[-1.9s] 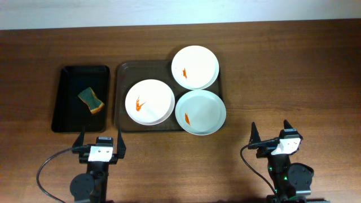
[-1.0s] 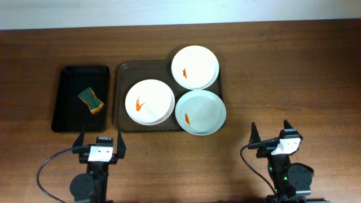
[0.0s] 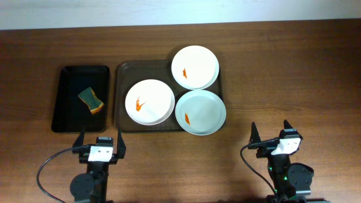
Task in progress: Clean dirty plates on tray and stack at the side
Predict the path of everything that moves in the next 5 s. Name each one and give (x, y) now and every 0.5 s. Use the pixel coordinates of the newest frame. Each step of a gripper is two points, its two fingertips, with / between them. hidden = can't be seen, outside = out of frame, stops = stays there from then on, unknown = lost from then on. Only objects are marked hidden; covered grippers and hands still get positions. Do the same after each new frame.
green and yellow sponge: (91, 100) (91, 100) (91, 100) (91, 100) (91, 100) (91, 100) (91, 100) (91, 100) (96, 97) (121, 83) (129, 93)
pale pink plate: (149, 102) (149, 102) (149, 102) (149, 102) (149, 102) (149, 102) (148, 101) (144, 95) stops
robot's left gripper: (86, 128)/(117, 130) (86, 128)/(117, 130) (86, 128)/(117, 130) (75, 90)/(111, 97) (109, 75)/(132, 78) (74, 88)/(100, 76) (74, 89)/(100, 76) (79, 100)/(102, 88) (90, 104)/(94, 101) (114, 84)/(114, 84) (130, 96)/(130, 96)
robot's right gripper: (254, 123)/(284, 121) (254, 123)/(284, 121) (254, 123)/(284, 121) (244, 98)/(272, 90) (217, 59)/(239, 58) (163, 89)/(175, 87) (168, 98)/(174, 98) (166, 96)/(167, 96) stops

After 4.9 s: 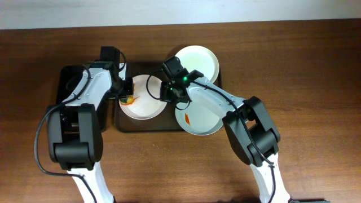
green and yellow sponge: (127, 93) (132, 95) (132, 94) (136, 93) (130, 72) (122, 67) (120, 68) (126, 72) (143, 85) (150, 96) (147, 98)
pale pink plate: (143, 97) (143, 99) (143, 97) (143, 95) (143, 96) (157, 86) (168, 71) (156, 79) (147, 98) (150, 101) (148, 103)
robot's left gripper: (127, 96)/(127, 96) (143, 85)/(143, 85) (147, 104)/(147, 104) (135, 105)/(135, 105) (128, 72)/(128, 72) (124, 70)/(124, 70) (120, 69)/(120, 69) (120, 69)/(120, 69) (155, 89)/(155, 89) (150, 98)/(150, 98) (149, 99)/(149, 99)
robot's right gripper: (166, 97)/(167, 97) (168, 95)/(168, 95) (167, 96)/(167, 96) (165, 98)/(165, 98) (167, 96)/(167, 96) (172, 91)/(172, 91) (176, 67)/(177, 67) (170, 74)/(170, 74) (166, 83)/(166, 83) (166, 90)/(177, 89) (166, 98)/(174, 97)

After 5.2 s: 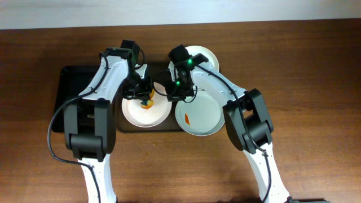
green and yellow sponge: (147, 98) (146, 97) (145, 98) (134, 101) (127, 69) (121, 60) (123, 59) (126, 59) (134, 58) stops
pale pink plate: (147, 104) (147, 108) (143, 103) (144, 100) (147, 100) (167, 73) (181, 53) (246, 53) (249, 89) (257, 90) (257, 90)
robot's left gripper: (149, 99)/(149, 99) (148, 99)/(148, 99) (147, 99)/(147, 99) (134, 102)/(134, 102) (122, 61)/(122, 61) (114, 59)/(114, 59) (124, 58)/(124, 58) (126, 58)/(126, 58) (135, 56)/(135, 56) (133, 55)/(133, 55) (136, 57)/(136, 57)
robot's right gripper: (169, 100)/(169, 100) (169, 96)/(172, 96) (167, 99)/(167, 99) (167, 98)/(167, 98) (168, 98)/(168, 98) (194, 62)/(195, 62) (200, 51)/(200, 51) (272, 53)/(272, 53) (273, 98)/(273, 98) (246, 81)/(263, 88) (223, 112)/(231, 113)

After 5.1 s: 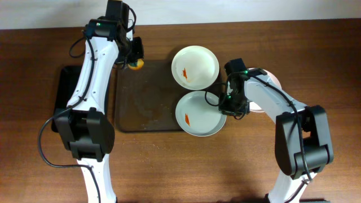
green and yellow sponge: (135, 59) (135, 60) (135, 66) (139, 83) (137, 88) (136, 92) (153, 101) (127, 69) (131, 69) stops
pale blue plate: (201, 113) (188, 110) (158, 105) (155, 99) (153, 97) (152, 96) (154, 98) (158, 105) (170, 82) (202, 76) (254, 81)
robot's left gripper: (136, 57)/(136, 57) (135, 57)/(135, 57) (135, 62)/(135, 62) (139, 83)/(139, 83) (149, 96)/(149, 96) (136, 93)/(136, 93) (156, 104)/(156, 104) (127, 69)/(127, 69) (133, 71)/(133, 71) stops
robot's right gripper: (224, 113)/(229, 114) (216, 109)/(217, 109) (175, 104)/(184, 105) (178, 102)/(178, 102) (177, 102)/(177, 102) (175, 102)/(176, 102) (177, 102)/(177, 102) (180, 106)/(180, 106) (196, 82)/(196, 82) (204, 72)/(204, 72) (260, 73)/(260, 74)

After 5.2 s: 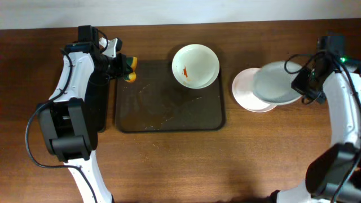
green and yellow sponge: (130, 69) (132, 70) (133, 70) (133, 69) (133, 70) (132, 72) (131, 73) (131, 74) (130, 74) (135, 73) (146, 77)
pale blue plate: (278, 83) (259, 89) stops
cream white plate: (196, 66) (196, 66) (196, 66) (196, 68) (165, 98) (162, 101) (161, 102) (159, 100) (158, 93) (163, 85) (163, 84)
robot's left gripper: (132, 71)/(132, 71) (134, 72)/(134, 72) (134, 72)/(134, 72) (134, 71)/(134, 71) (134, 72)/(134, 72) (134, 74)/(134, 74) (133, 75)/(133, 75) (132, 76)/(132, 76) (132, 76)/(132, 76) (135, 76)/(135, 76) (151, 74)/(151, 74)
robot's right gripper: (303, 92)/(303, 92) (258, 83)/(272, 89) (211, 82)/(217, 86) (203, 85)/(209, 89) (189, 104)/(189, 104) (164, 78)/(178, 70) (159, 88)/(170, 81) (169, 92)/(174, 88) (181, 89)/(191, 91) (185, 84)/(186, 85) (184, 86)/(185, 86)

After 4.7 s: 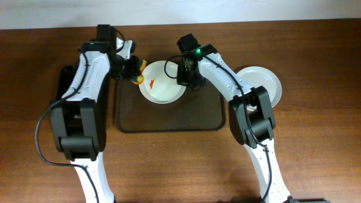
green and yellow sponge: (139, 72) (150, 80) (161, 88) (151, 77) (152, 81) (154, 85) (156, 89) (150, 92) (160, 83) (156, 93) (147, 85)
cream white plate: (162, 82) (163, 85) (165, 87) (164, 85) (162, 87) (161, 89) stops
robot's left gripper: (140, 73)/(140, 73) (150, 81)/(150, 81) (162, 90)/(162, 90) (149, 78)/(149, 78) (162, 101)/(162, 101) (144, 83)/(144, 83) (158, 91)/(158, 91) (152, 95)/(152, 95) (162, 85)/(162, 85) (158, 96)/(158, 96) (143, 83)/(143, 83)

